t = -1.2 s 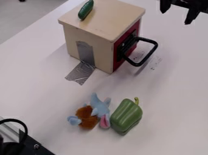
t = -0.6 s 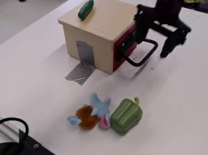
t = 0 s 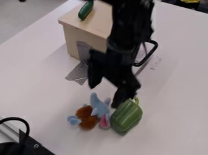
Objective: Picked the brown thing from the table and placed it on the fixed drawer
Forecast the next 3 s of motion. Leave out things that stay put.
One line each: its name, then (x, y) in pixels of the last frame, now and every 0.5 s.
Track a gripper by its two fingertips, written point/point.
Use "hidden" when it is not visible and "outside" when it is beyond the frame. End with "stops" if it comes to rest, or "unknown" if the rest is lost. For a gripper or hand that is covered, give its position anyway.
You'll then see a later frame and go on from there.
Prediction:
blue and brown plush mouse: (92, 113) (92, 114) (92, 118) (108, 67) (124, 17) (121, 15) (120, 14)
black robot gripper: (92, 88)/(113, 107) (81, 103)/(101, 120) (85, 112)/(100, 126) (102, 62)/(115, 72) (118, 12)/(131, 18) (112, 9)/(130, 16) (109, 6)/(129, 14)

